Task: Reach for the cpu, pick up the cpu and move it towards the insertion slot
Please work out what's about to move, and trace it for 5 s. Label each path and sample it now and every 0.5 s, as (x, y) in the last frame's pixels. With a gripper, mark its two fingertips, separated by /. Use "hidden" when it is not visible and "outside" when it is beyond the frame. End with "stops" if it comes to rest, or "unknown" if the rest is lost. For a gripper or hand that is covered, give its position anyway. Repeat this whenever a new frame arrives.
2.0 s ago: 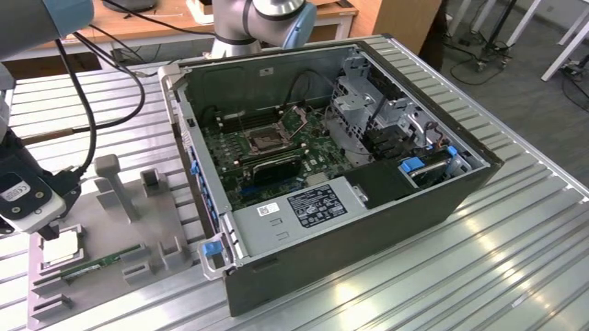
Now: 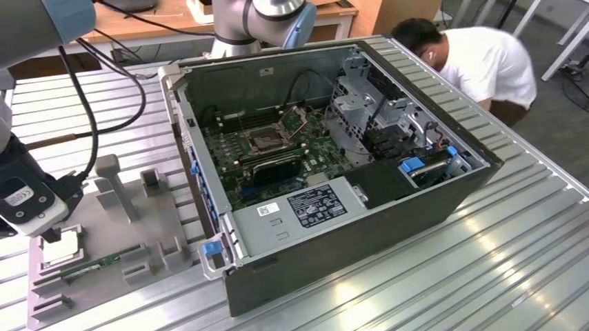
black two-finger gripper: (49, 242)/(57, 239) (48, 244)/(56, 241) (47, 246)/(56, 243) (47, 248)/(55, 245) (47, 249)/(55, 246) (46, 249)/(57, 246) (45, 250)/(59, 245) (43, 250)/(61, 244) (42, 251)/(63, 243) (41, 251)/(65, 243) (30, 253)/(75, 239)

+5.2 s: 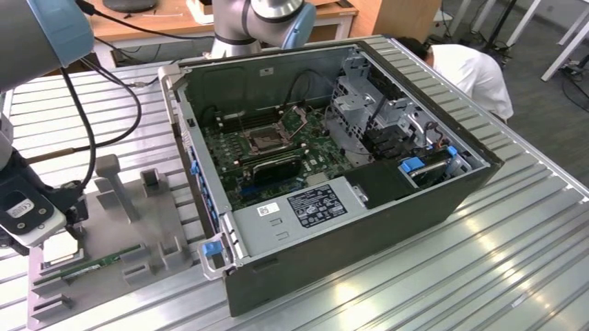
black two-finger gripper: (26, 254)/(78, 237) (27, 255)/(80, 238) (28, 257)/(82, 240) (32, 260)/(84, 242) stops

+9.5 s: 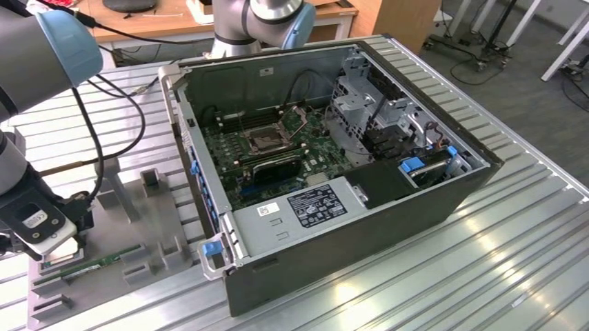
square silver CPU: (61, 247) (60, 248) (60, 248) (59, 248) (57, 245) (53, 241) (48, 236) (42, 232) (37, 227) (34, 224) (33, 224)
black two-finger gripper: (40, 259)/(82, 245) (41, 259)/(80, 245) (41, 258)/(79, 245) (41, 258)/(79, 244) (37, 256)/(77, 242) (33, 252)/(73, 238) (27, 247)/(69, 233) (21, 242)/(64, 228) (16, 238)/(60, 224) (12, 234)/(57, 221) (11, 234)/(56, 220)

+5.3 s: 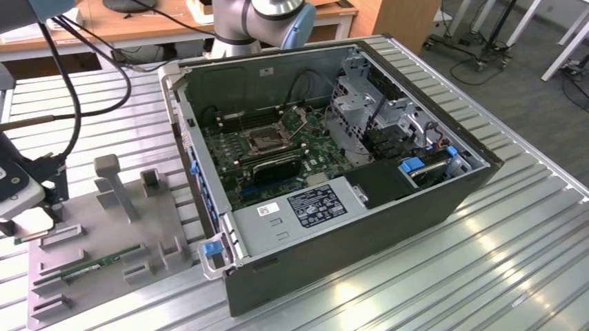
square silver CPU: (33, 223) (30, 221) (29, 219) (29, 219) (28, 218) (26, 216) (25, 215) (24, 215) (23, 214) stops
black two-finger gripper: (11, 234)/(56, 220) (8, 232)/(55, 218) (6, 231)/(53, 216) (6, 231)/(53, 216) (6, 230)/(53, 216) (4, 228)/(51, 214) (3, 227)/(50, 212) (2, 227)/(49, 212) (1, 225)/(48, 211) stops

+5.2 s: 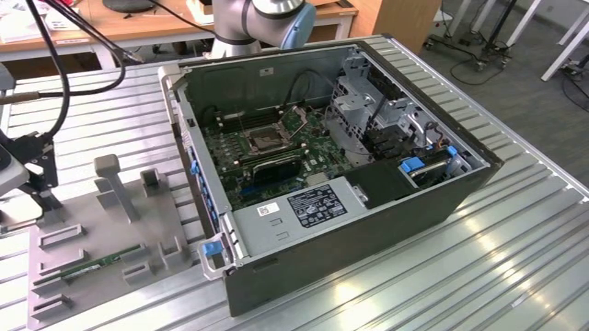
square silver CPU: (19, 210) (18, 207) (16, 206) (16, 205) (15, 204) (13, 203) (12, 201) (11, 200) stops
black two-finger gripper: (0, 222)/(45, 207) (0, 219)/(44, 206) (0, 218)/(43, 204) (0, 217)/(42, 203) (0, 216)/(41, 202) (0, 215)/(40, 201) (0, 213)/(39, 200) (0, 212)/(38, 199) stops

